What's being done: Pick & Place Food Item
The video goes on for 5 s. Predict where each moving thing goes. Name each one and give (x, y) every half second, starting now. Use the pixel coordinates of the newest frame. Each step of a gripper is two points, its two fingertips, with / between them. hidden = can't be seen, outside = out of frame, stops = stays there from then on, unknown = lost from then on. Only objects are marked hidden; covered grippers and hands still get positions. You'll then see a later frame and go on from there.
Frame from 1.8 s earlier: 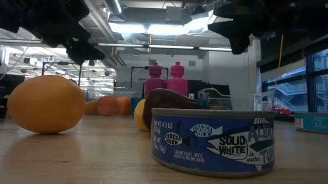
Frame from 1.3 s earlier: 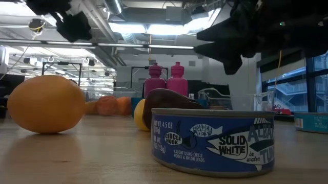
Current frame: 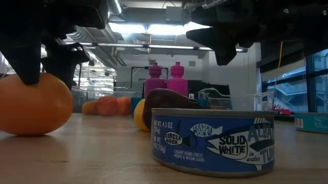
orange fruit: (31, 104) (22, 104) (14, 104) (15, 104) (19, 97) (30, 91) (81, 48) (101, 13) (98, 10) (96, 19) (96, 37)
robot's left gripper: (52, 102)/(15, 92) (30, 111)/outside (18, 127)/outside (15, 124)/outside (38, 97)/(18, 90) (50, 87)/(34, 80) (92, 45)/(86, 37) (105, 7)/outside (98, 5)/outside (95, 19)/(95, 11) (95, 34)/(98, 29)

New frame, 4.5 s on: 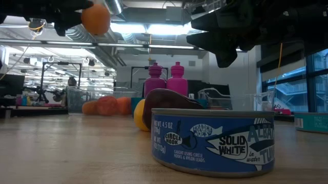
orange fruit: (96, 19) (96, 37) (97, 54) (100, 66) (100, 72) (97, 80) (93, 89) (91, 94) (93, 97) (91, 101) (88, 104)
robot's left gripper: (95, 19)/(95, 11) (95, 34)/(98, 29) (93, 49)/(98, 46) (98, 62)/(105, 61) (98, 65)/(105, 67) (93, 74)/(100, 76) (89, 84)/(96, 87) (90, 89)/(96, 92) (91, 90)/(100, 93) (92, 86)/(102, 89) (110, 65)/(119, 63)
robot's right gripper: (190, 26)/(186, 40) (190, 26)/(186, 40) (189, 26)/(185, 40) (188, 27)/(185, 41) (189, 31)/(185, 44) (189, 31)/(185, 44) (189, 31)/(185, 44) (189, 32)/(186, 45) (189, 34)/(186, 46) (190, 36)/(186, 48) (188, 38)/(186, 49)

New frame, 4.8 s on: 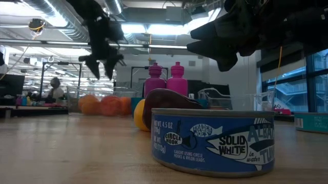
robot's left gripper: (97, 79)/(107, 80) (127, 36)/(134, 30) (132, 30)/(134, 18) (118, 54)/(113, 39) (127, 56)/(119, 39) (145, 53)/(135, 36) (149, 51)/(140, 34) (150, 53)/(146, 38) stops
robot's right gripper: (189, 36)/(186, 48) (186, 29)/(185, 42) (186, 23)/(184, 37) (185, 24)/(184, 38) (183, 21)/(183, 35) (184, 19)/(182, 32) (249, 30)/(243, 42) outside outside outside outside

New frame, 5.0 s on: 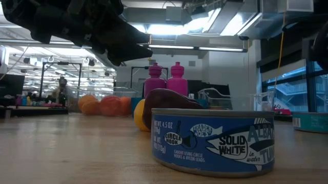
teal can: (316, 123) (317, 123) (318, 115) (308, 90) (270, 53) (248, 48) (242, 61) (236, 74) (235, 86) (237, 98) (239, 110)
robot's left gripper: (150, 54)/(146, 40) (150, 54)/(146, 40) (150, 54)/(146, 40) (150, 54)/(147, 40) (150, 53)/(145, 36) (150, 52)/(144, 35) stops
robot's right gripper: outside outside outside (317, 83)/(317, 83) (272, 44)/(272, 44) (249, 40)/(249, 40) (232, 50)/(232, 50) (228, 67)/(228, 67) (231, 83)/(231, 83) (234, 95)/(234, 95) (235, 106)/(235, 106)

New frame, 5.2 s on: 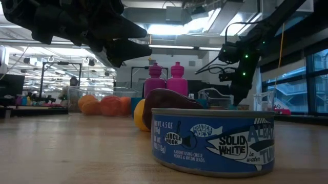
robot's left gripper: (149, 52)/(143, 34) (149, 52)/(143, 34) (149, 52)/(143, 34) (150, 51)/(144, 35) (150, 47)/(143, 30) (137, 35)/(126, 17) (137, 54)/(128, 39) (134, 62)/(126, 49) (128, 63)/(116, 45) (119, 59)/(102, 37) (112, 57)/(95, 33)
robot's right gripper: (234, 106)/(234, 106) (232, 107)/(232, 106) (231, 105)/(232, 103) (214, 64)/(218, 66) (212, 32)/(214, 38) (227, 35)/(225, 44) (217, 25)/(214, 35) (193, 54)/(188, 63) (188, 70)/(185, 79) (186, 89)/(183, 102) (184, 95)/(182, 108)

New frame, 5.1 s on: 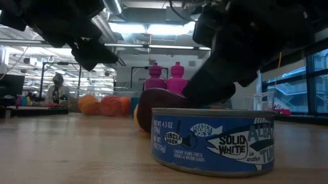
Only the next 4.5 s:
dark purple eggplant: (171, 112) (155, 114) (124, 114) (147, 77) (170, 39) (181, 19) (184, 20) (184, 26) (181, 20) (177, 10)
blue tuna can: (213, 142) (213, 143) (200, 101) (205, 122) (209, 143) (210, 148) stops
robot's left gripper: (112, 58)/(95, 35) (112, 76)/(93, 51) (104, 86)/(83, 62) (103, 86)/(83, 62) (116, 54)/(97, 27) (142, 23)/outside (155, 23)/outside (161, 35)/(165, 15) (158, 45)/(164, 29) (163, 33)/(165, 13)
robot's right gripper: (181, 93)/(180, 107) (167, 107)/(168, 119) (132, 119)/(139, 126) (135, 119)/(139, 124) (169, 49)/(169, 58) (182, 23)/(185, 22) (176, 26)/(179, 22) (178, 30)/(181, 25) (176, 25)/(178, 21) (172, 15)/(175, 12)

